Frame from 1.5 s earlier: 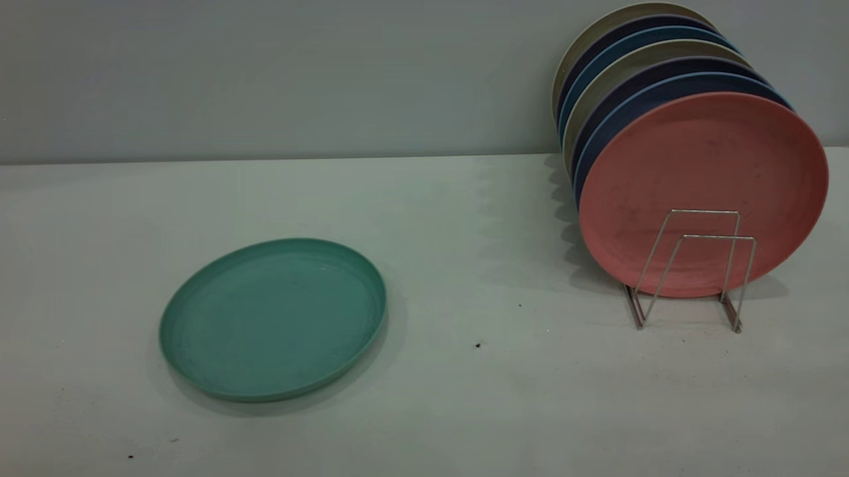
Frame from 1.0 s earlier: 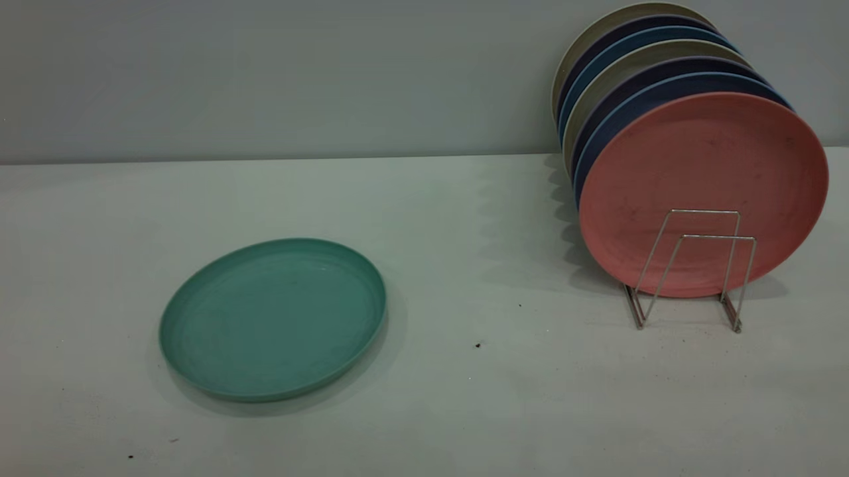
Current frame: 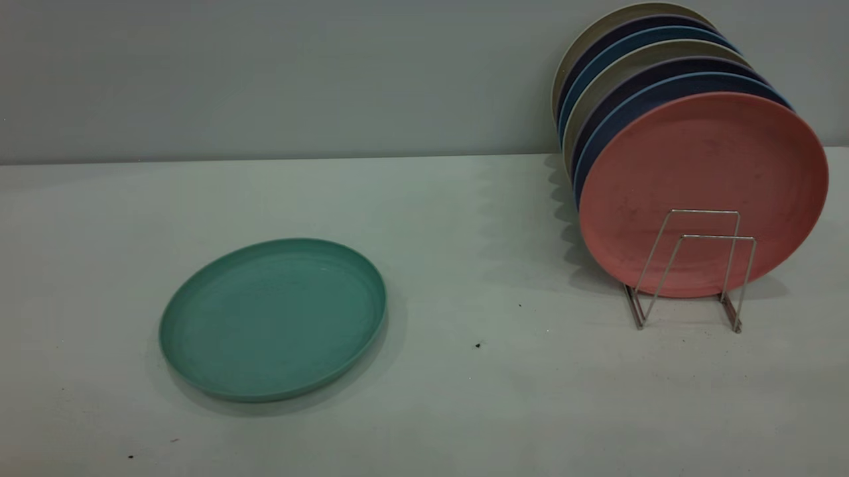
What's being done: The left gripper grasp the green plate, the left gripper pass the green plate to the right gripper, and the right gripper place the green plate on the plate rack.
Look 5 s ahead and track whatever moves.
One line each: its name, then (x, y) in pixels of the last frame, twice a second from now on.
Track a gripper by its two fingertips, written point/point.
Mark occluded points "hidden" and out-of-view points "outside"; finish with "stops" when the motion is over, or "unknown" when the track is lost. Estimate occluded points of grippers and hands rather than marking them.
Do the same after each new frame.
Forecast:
green plate: (273, 319) (273, 319) (273, 319) (273, 319) (273, 319) (274, 318) (279, 304) (303, 241) (407, 229) (473, 235) (521, 234)
robot's left gripper: outside outside (16, 211)/(56, 204) (134, 202)/(166, 182) (126, 322)/(152, 297) (174, 356)/(193, 331) (192, 346)/(193, 345) (207, 243)/(208, 242) (310, 236)/(311, 236) (362, 240)/(363, 239) (402, 242)/(403, 241)
robot's right gripper: outside outside outside outside outside outside outside (788, 173)/(831, 183) (678, 188)/(708, 204) (646, 202)/(671, 220) (599, 249)/(629, 259)

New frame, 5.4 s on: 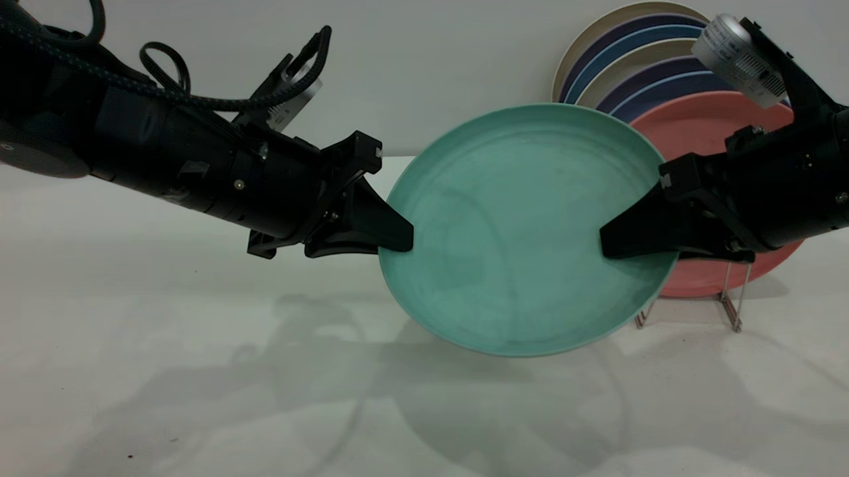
green plate: (528, 231) (572, 229) (620, 215) (681, 159) (742, 104) (749, 123) (737, 175) (726, 211) (719, 219) stops
robot's left gripper: (408, 240)/(409, 239) (411, 244)/(435, 224) (242, 255)/(259, 200) (70, 293)/(115, 274) (39, 281)/(89, 266) (38, 283)/(88, 267) (43, 280)/(92, 264) (45, 278)/(95, 261) outside/(37, 237) outside outside
robot's right gripper: (611, 243)/(629, 249) (622, 243)/(627, 244) (716, 204)/(721, 202) (778, 102)/(780, 95) (824, 21)/(825, 15) (816, 60)/(816, 53) (801, 94)/(801, 82) (758, 126)/(761, 103) (775, 42)/(797, 44) outside outside

